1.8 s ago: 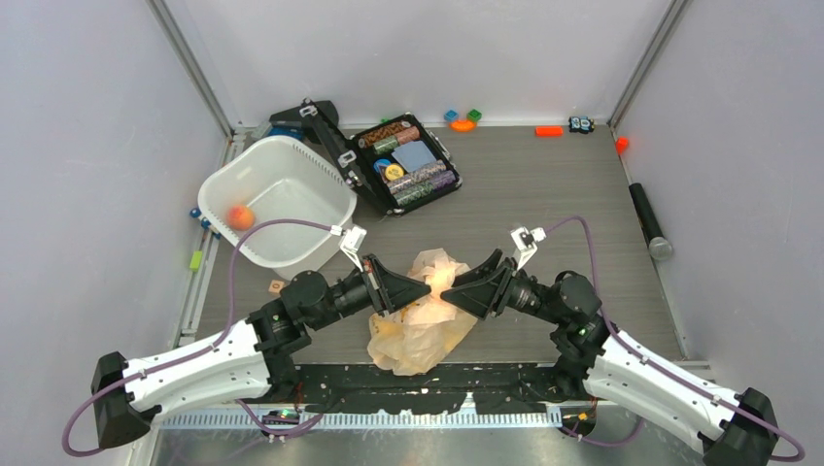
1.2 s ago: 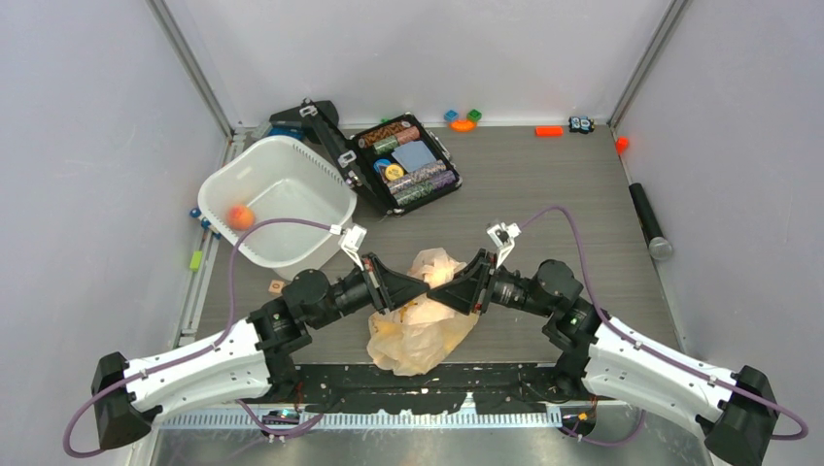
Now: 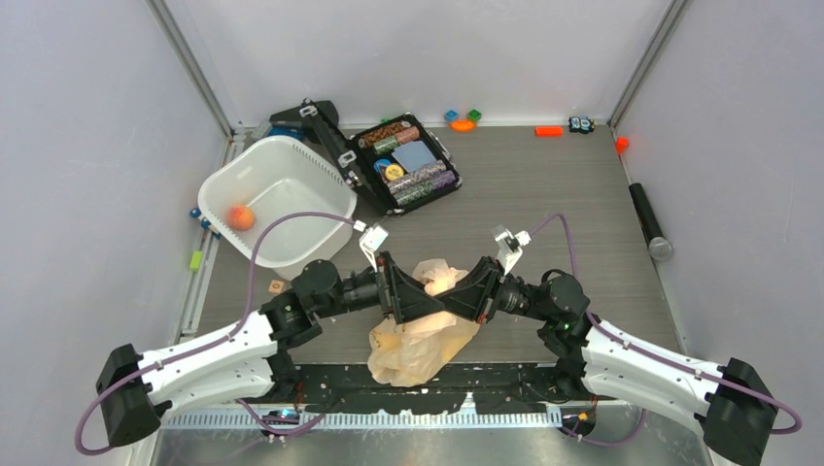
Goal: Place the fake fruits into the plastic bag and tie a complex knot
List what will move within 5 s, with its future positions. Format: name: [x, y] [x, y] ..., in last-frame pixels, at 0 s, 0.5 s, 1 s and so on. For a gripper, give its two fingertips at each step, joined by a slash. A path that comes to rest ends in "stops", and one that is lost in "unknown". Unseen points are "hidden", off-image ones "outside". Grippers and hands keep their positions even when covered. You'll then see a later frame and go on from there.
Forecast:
robot's left gripper: [436, 293]/[444, 303] [438, 296]/[439, 306] [428, 293]/[429, 296] [428, 293]/[429, 294] [429, 294]/[429, 294] [423, 291]/[424, 292] [422, 293]/[422, 293] [421, 293]/[422, 293] [421, 294]/[421, 294] [417, 292]/[424, 298] [420, 290]/[422, 292]
robot's right gripper: [430, 299]/[430, 298] [431, 299]/[431, 298] [432, 299]/[431, 299] [433, 300]/[432, 297] [447, 303]/[448, 287] [469, 311]/[474, 297] [444, 304]/[456, 293] [429, 304]/[446, 295] [433, 297]/[436, 296] stops

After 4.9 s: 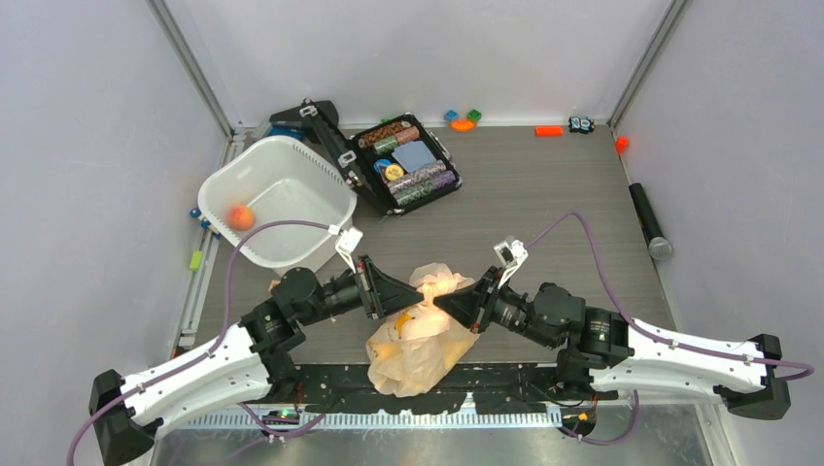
robot's left gripper: [420, 290]/[422, 292] [421, 290]/[422, 292] [424, 294]/[424, 294] [420, 291]/[420, 291] [420, 292]/[420, 292] [420, 292]/[420, 292] [421, 293]/[422, 293] [421, 292]/[422, 293] [417, 287]/[417, 287] [404, 270]/[405, 270] [393, 259]/[394, 259]
robot's right gripper: [436, 299]/[436, 298] [435, 298]/[435, 297] [434, 297]/[435, 297] [442, 310]/[454, 295] [439, 351]/[444, 339] [432, 333]/[440, 321] [428, 325]/[436, 315] [423, 321]/[433, 310] [433, 313]/[433, 313] [454, 309]/[454, 309] [472, 297]/[473, 297]

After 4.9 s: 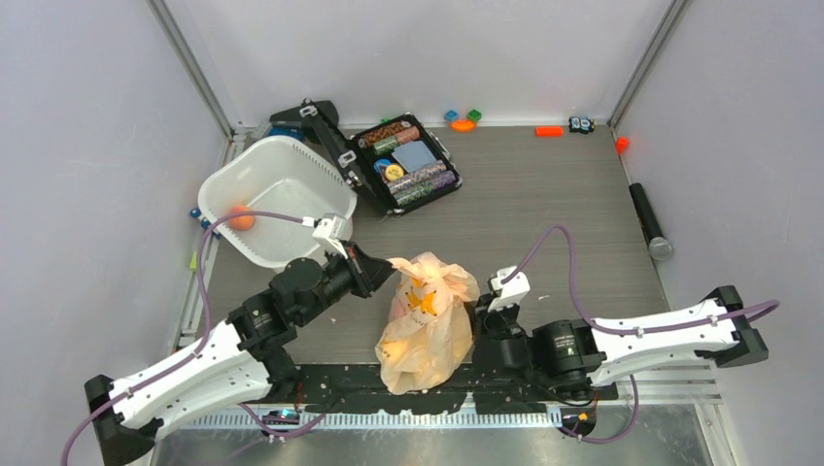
translucent orange plastic bag: [426, 323] [437, 311] [442, 306] [442, 306] [442, 306] [449, 293] [453, 291] [453, 291] [451, 284] [443, 271] [445, 256]
robot's left gripper: [394, 261]/[394, 261] [387, 258]/[387, 258] [395, 257]/[416, 263] [391, 270]/[416, 273] [405, 272]/[405, 272] [412, 273]/[412, 273] [423, 276]/[424, 276] [424, 278]/[425, 278] [418, 276]/[418, 276] [389, 258]/[390, 258] [382, 251]/[383, 251]
robot's right gripper: [469, 301]/[470, 300] [483, 284]/[483, 284] [476, 289]/[477, 289] [474, 289]/[475, 289] [480, 263]/[481, 263] [492, 230]/[493, 230] [484, 231]/[515, 232] [468, 234]/[497, 243] [466, 226]/[467, 226] [486, 198]/[487, 198] [493, 192]/[493, 192]

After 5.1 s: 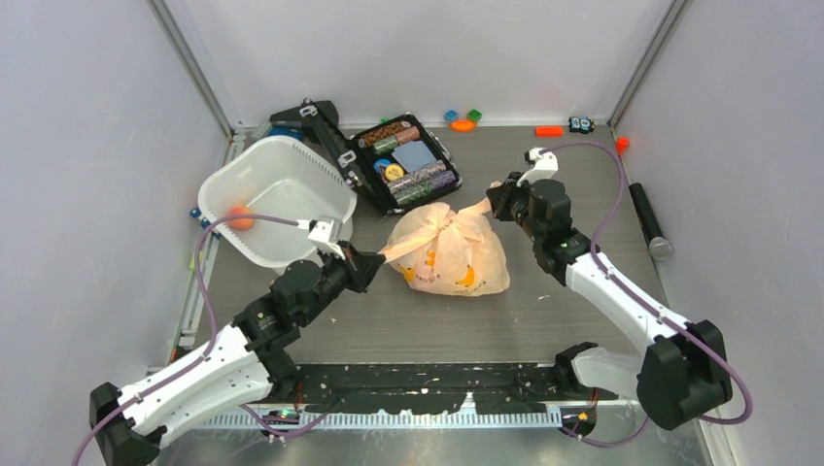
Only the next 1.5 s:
robot's left gripper: [380, 254]/[380, 254] [379, 278]/[379, 278] [340, 265]/[375, 270] [276, 235]/[320, 237]
robot's right gripper: [495, 190]/[496, 190] [494, 226]/[494, 226] [515, 199]/[549, 205] [544, 195]/[585, 197]

